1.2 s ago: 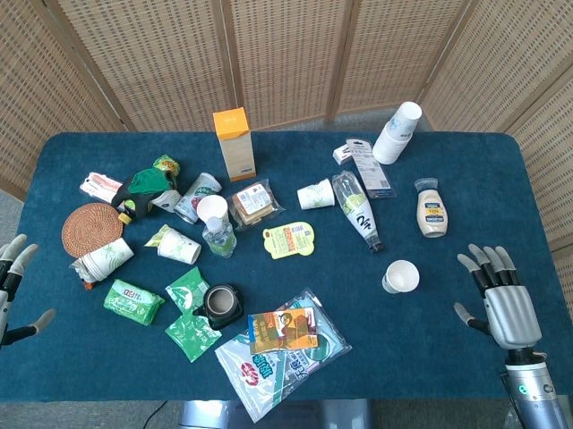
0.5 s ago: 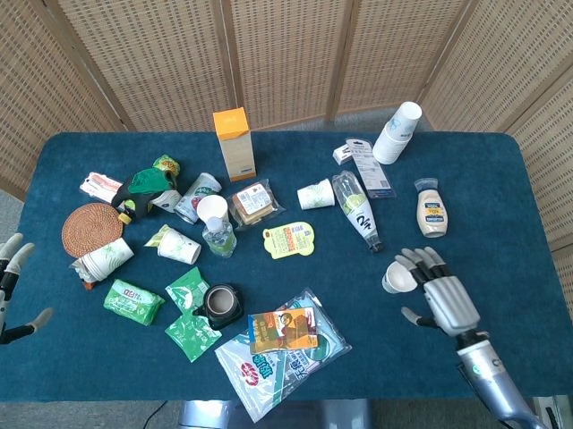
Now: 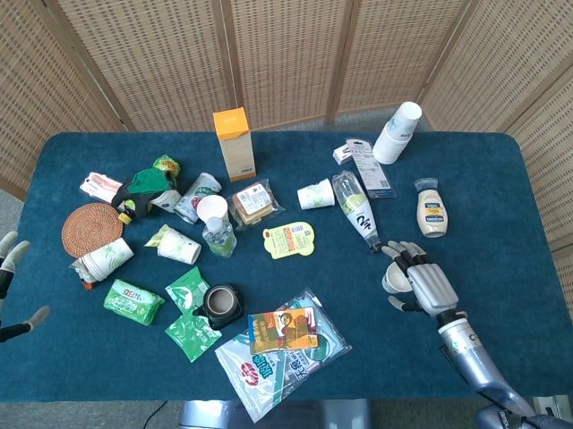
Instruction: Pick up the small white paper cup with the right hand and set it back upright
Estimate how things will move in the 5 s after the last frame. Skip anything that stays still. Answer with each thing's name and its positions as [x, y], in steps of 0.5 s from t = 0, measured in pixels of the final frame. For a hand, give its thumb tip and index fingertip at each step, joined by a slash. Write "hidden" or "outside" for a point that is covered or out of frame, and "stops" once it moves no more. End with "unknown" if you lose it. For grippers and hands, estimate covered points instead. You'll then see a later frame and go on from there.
small white paper cup: [400, 277] [399, 279] [390, 279] [379, 275] [381, 274] [389, 273] stops
left robot hand: [47, 307]/[28, 242] [50, 308]/[32, 243] [52, 309]/[35, 245] [54, 310]/[37, 246] [55, 310]/[39, 246] [56, 310]/[40, 246] stops
right robot hand: [390, 298]/[382, 248] [391, 292]/[385, 259] [385, 288]/[380, 261] [379, 282]/[377, 256] [383, 280]/[382, 253] [390, 282]/[391, 245] [383, 284]/[373, 246] [380, 286]/[364, 255] [378, 284]/[367, 265] [381, 286]/[369, 263] [386, 290]/[370, 253]

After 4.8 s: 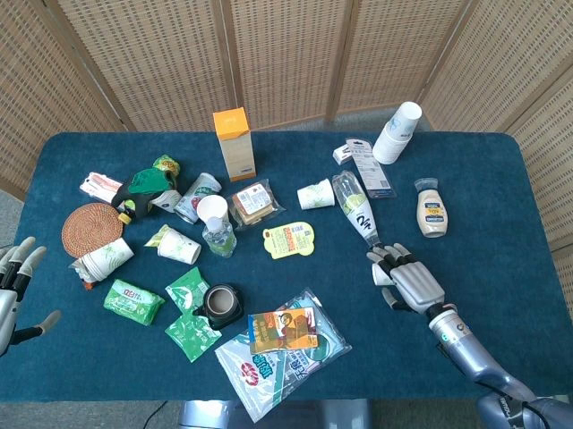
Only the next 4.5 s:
right robot hand: [384, 289]/[368, 255] [389, 292]/[373, 252] [387, 289]/[375, 263] [378, 286]/[370, 260] [376, 279]/[371, 249] [380, 275]/[377, 245] [385, 278]/[383, 248] [395, 273]/[393, 241] [402, 273]/[409, 229] [426, 282]/[433, 235]

